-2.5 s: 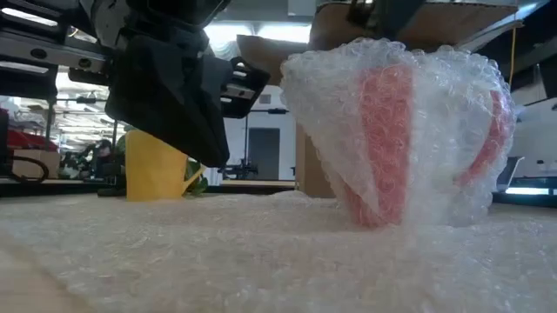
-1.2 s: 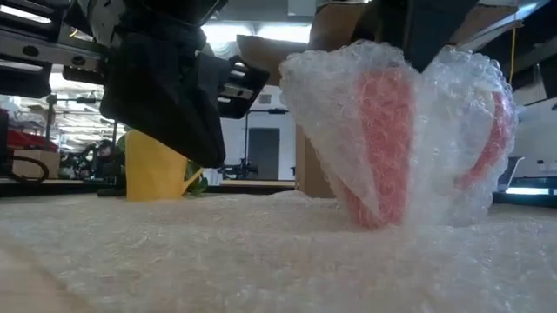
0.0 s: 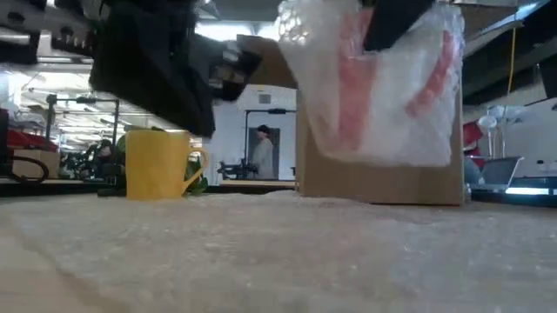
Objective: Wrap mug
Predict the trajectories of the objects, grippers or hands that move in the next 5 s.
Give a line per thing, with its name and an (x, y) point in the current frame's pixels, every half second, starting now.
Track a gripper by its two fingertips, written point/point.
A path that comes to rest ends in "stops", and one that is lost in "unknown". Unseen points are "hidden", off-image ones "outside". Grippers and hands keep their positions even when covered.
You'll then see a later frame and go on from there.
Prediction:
cardboard box: (379, 104) (379, 102) (378, 99) (381, 100) (381, 100) (377, 100) (372, 101) (368, 101) (366, 101) (364, 101) (344, 99)
left gripper: (203, 136)/(211, 133) (182, 110)/(191, 107) (162, 83)/(170, 81) (159, 85)/(167, 83) (161, 83)/(169, 81) (152, 93)/(161, 92) (141, 107)/(149, 106) (131, 118)/(140, 117) (130, 121)/(139, 120) stops

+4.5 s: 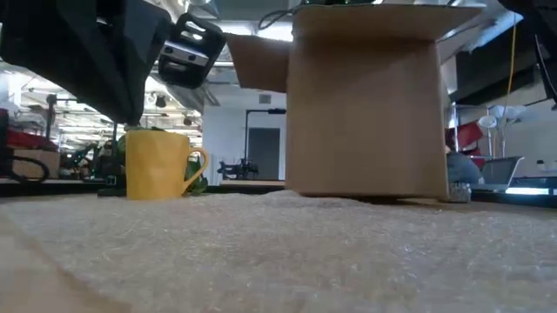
cardboard box: (364, 101) (344, 99) (349, 97) (353, 99) stops
left gripper: (129, 124)/(138, 123) (128, 125)/(137, 123) (127, 125)/(136, 123) (127, 125)/(136, 123) (125, 128)/(134, 126) (123, 131)/(132, 130) (123, 132)/(131, 130) (123, 132)/(131, 130) (125, 150)/(134, 148) (128, 172)/(138, 170) (131, 194)/(141, 191)

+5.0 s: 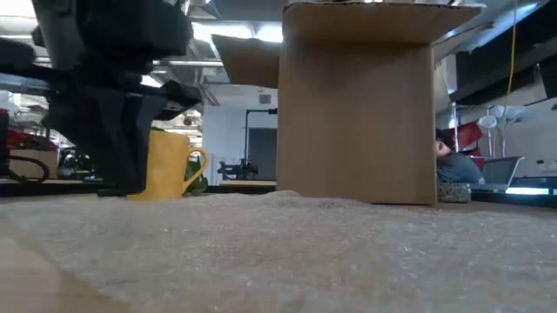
bubble wrap sheet: (292, 245) (291, 246) (291, 246) (278, 249) (271, 244) (267, 238) (272, 237) (276, 238) stops
left gripper: (131, 194)/(141, 191) (129, 201)/(142, 199) (127, 208)/(144, 206) (73, 213)/(93, 209) (18, 208)/(30, 206) (0, 197)/(0, 195) (0, 185)/(0, 183) (43, 149)/(49, 145) (105, 114)/(115, 113) (132, 117)/(142, 115) (141, 136)/(149, 131)
right gripper: outside outside outside outside (530, 224)/(517, 223) (482, 226)/(460, 229) (463, 221)/(449, 221) (425, 182)/(415, 179) (381, 143)/(373, 137) (363, 131)/(355, 124) (357, 127)/(349, 120)

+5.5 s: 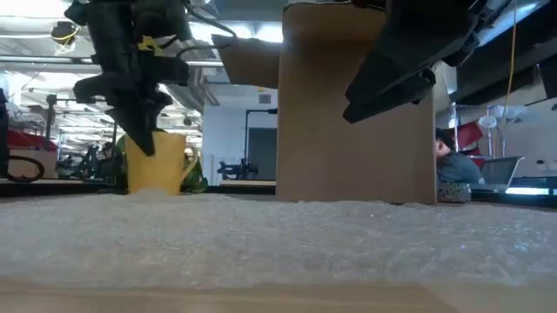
yellow mug: (158, 165) (175, 119) (193, 73) (240, 108) (266, 139) (262, 144) (272, 148) (259, 144) (240, 136) (248, 139) (263, 145)
left gripper: (150, 155)/(157, 146) (158, 101)/(167, 91) (166, 47)/(178, 37) (212, 85)/(222, 74) (236, 119)/(246, 108) (226, 124)/(238, 114) (228, 115)/(246, 106) (198, 114)/(226, 102) (160, 115)/(199, 101) (141, 131)/(179, 119) (127, 150)/(161, 142)
right gripper: (351, 123)/(344, 116) (367, 118)/(360, 112) (383, 114)/(377, 108) (426, 107)/(420, 100) (468, 110)/(461, 103) (488, 137)/(481, 129) (492, 146)/(485, 137) (506, 168)/(495, 156) (524, 195)/(508, 180) (534, 202)/(517, 188) (543, 205)/(524, 193)

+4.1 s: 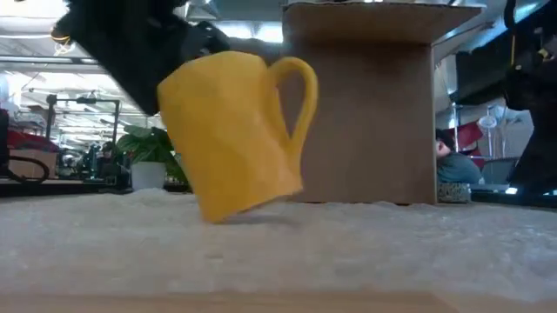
yellow mug: (236, 135) (251, 140) (266, 146) (281, 151) (281, 151) (281, 151) (281, 151) (281, 151) (281, 151) (283, 151) (298, 151)
bubble wrap sheet: (277, 242) (277, 241) (277, 241) (277, 241) (277, 241) (278, 240) (280, 238) (287, 233) (303, 219) (317, 197) (335, 191)
left gripper: (152, 115)/(193, 101) (138, 134)/(176, 124) (124, 154)/(158, 147) (110, 174)/(140, 170) (122, 187)/(157, 177) (132, 179)/(162, 174) (143, 171)/(169, 171) (159, 165)/(180, 166) (174, 176)/(188, 173) (190, 181)/(203, 178) (230, 189)/(241, 185)
right gripper: (527, 200)/(511, 184) (536, 203)/(518, 189) (544, 206)/(526, 194) (553, 209)/(533, 199) (541, 209)/(522, 200) (534, 207)/(520, 199) (521, 198)/(511, 192) (486, 163)/(480, 157) (441, 105)/(435, 99) (380, 51)/(375, 45) (329, 31)/(323, 24)

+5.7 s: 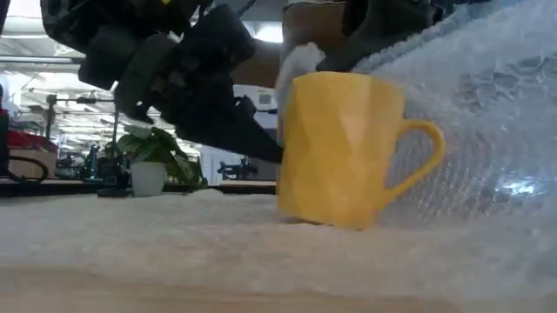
yellow mug: (347, 150) (347, 152) (347, 153) (346, 153) (345, 154) (345, 154) (344, 154) (346, 154) (351, 154) (356, 151) (360, 150)
bubble wrap sheet: (352, 188) (354, 186) (356, 185) (357, 184) (355, 180) (352, 174) (352, 171) (354, 173) (357, 181) (358, 187) (359, 191)
left gripper: (282, 163)/(289, 158) (283, 120)/(290, 115) (285, 77)/(292, 71) (293, 67)/(304, 57) (294, 94)/(303, 85) (298, 94)/(307, 86) (300, 96)/(309, 89) (303, 98)/(311, 91) (306, 99)/(314, 92) (297, 67)/(309, 58) (289, 41)/(305, 30)
right gripper: (323, 76)/(317, 68) (326, 80)/(320, 73) (329, 84)/(323, 77) (331, 85)/(324, 79) (319, 69)/(312, 63) (321, 48)/(314, 41) (330, 41)/(322, 34) (349, 48)/(340, 39) (383, 74)/(371, 63) (378, 82)/(366, 71) (374, 89)/(362, 78)

